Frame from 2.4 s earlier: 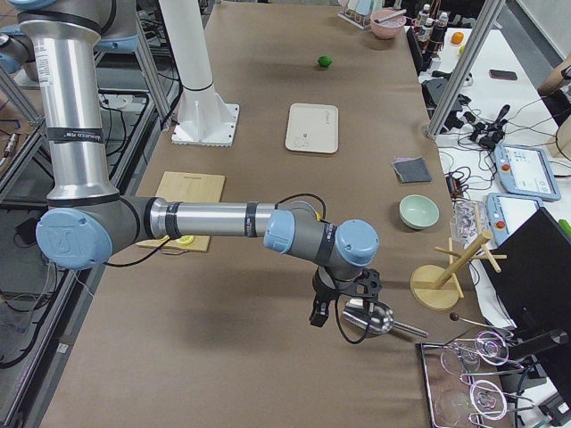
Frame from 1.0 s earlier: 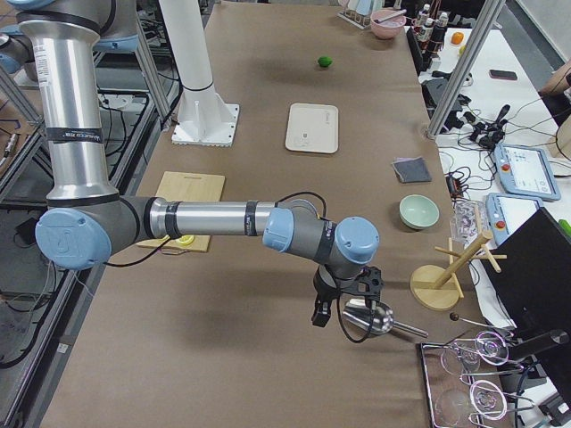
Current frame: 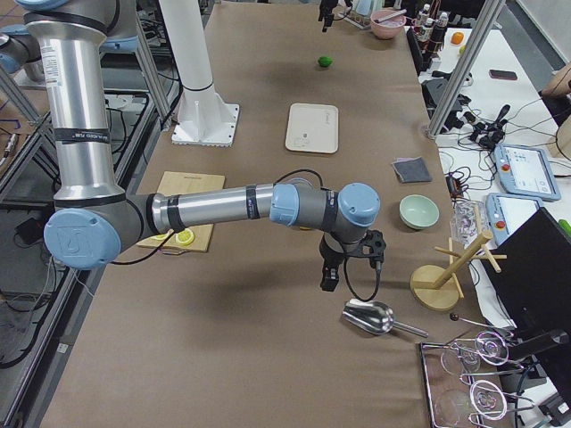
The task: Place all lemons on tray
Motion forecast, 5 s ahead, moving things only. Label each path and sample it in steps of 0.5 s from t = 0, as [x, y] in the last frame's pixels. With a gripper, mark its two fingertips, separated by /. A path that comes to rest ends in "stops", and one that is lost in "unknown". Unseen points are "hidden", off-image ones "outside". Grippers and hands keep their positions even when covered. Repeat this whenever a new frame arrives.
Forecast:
yellow lemon: [308, 219] [308, 219] [308, 219] [308, 219] [308, 219] [308, 219] [308, 219] [307, 219] [308, 218] [312, 211] [321, 192]
green lime: [325, 62] [325, 62] [325, 62] [325, 62] [325, 62] [325, 55] [325, 41] [326, 27] [329, 16] [332, 15] [334, 19]
robot's left gripper: [320, 25]/[324, 36] [320, 37]/[324, 48] [321, 46]/[325, 56] [322, 53]/[325, 62] [322, 58]/[325, 66] [322, 61]/[324, 66] [322, 48]/[323, 52] [323, 25]/[325, 30] [327, 17]/[329, 22] [330, 14]/[332, 20] [331, 19]/[334, 24]
robot's right gripper: [325, 254]/[324, 284] [327, 223]/[327, 249] [325, 205]/[325, 229] [322, 197]/[323, 219] [320, 204]/[323, 225] [314, 204]/[317, 225] [309, 206]/[312, 227] [307, 211]/[309, 231] [307, 214]/[308, 229] [311, 208]/[312, 223] [324, 183]/[326, 198]

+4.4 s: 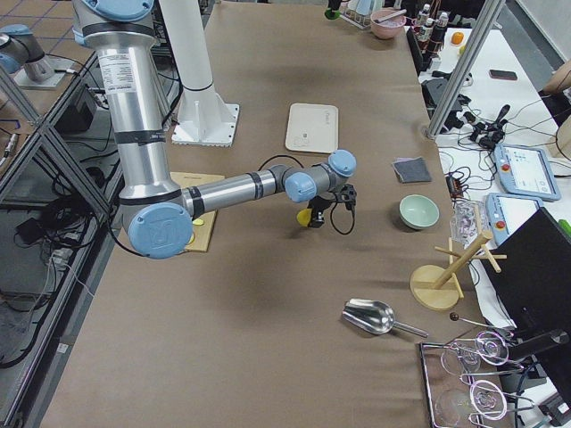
yellow lemon: [309, 217] [318, 198] [329, 174] [339, 148] [348, 124] [334, 126] [327, 128] [321, 131] [317, 133] hidden hidden
green lime: [332, 14] [333, 16] [335, 29] [337, 43] [339, 57] [337, 65] [333, 77] [328, 91] [325, 101] [324, 107] [324, 111]
robot's left gripper: [330, 15]/[331, 20] [331, 16]/[333, 22] [332, 29]/[335, 35] [334, 53]/[337, 59] [335, 57]/[338, 63] [333, 65]/[336, 72] [331, 77]/[334, 83] [322, 94]/[324, 100] [320, 101]/[322, 108] [321, 104]/[324, 111] [321, 100]/[325, 111]
robot's right gripper: [309, 211]/[310, 226] [318, 194]/[320, 209] [340, 154]/[344, 168] [351, 125]/[358, 138] [346, 117]/[354, 129] [332, 121]/[340, 132] [325, 126]/[333, 137] [317, 128]/[327, 142] [322, 124]/[333, 141] [334, 127]/[345, 144] [347, 141]/[358, 159]

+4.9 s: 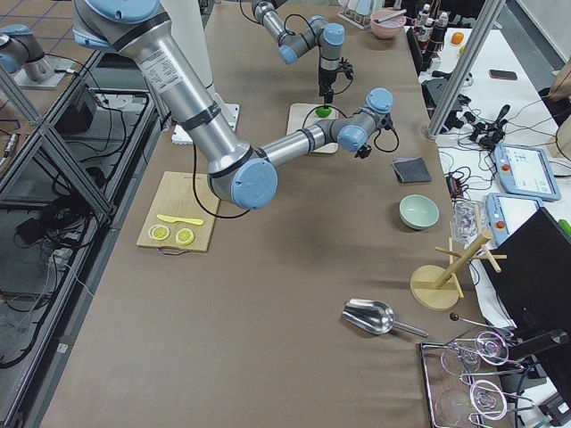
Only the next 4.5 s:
robot's left gripper: [321, 100]/[325, 111] [327, 87]/[331, 98] [343, 53]/[345, 63] [337, 35]/[337, 45] [326, 16]/[326, 25] outside/[318, 6] outside stops
robot's right gripper: [345, 138]/[356, 156] [357, 158]/[367, 179] [352, 185]/[360, 207] [342, 213]/[346, 237] [345, 236]/[346, 261] [347, 252]/[348, 279] [352, 258]/[352, 288] [353, 259]/[353, 288] [352, 259]/[352, 289] [335, 262]/[334, 291]

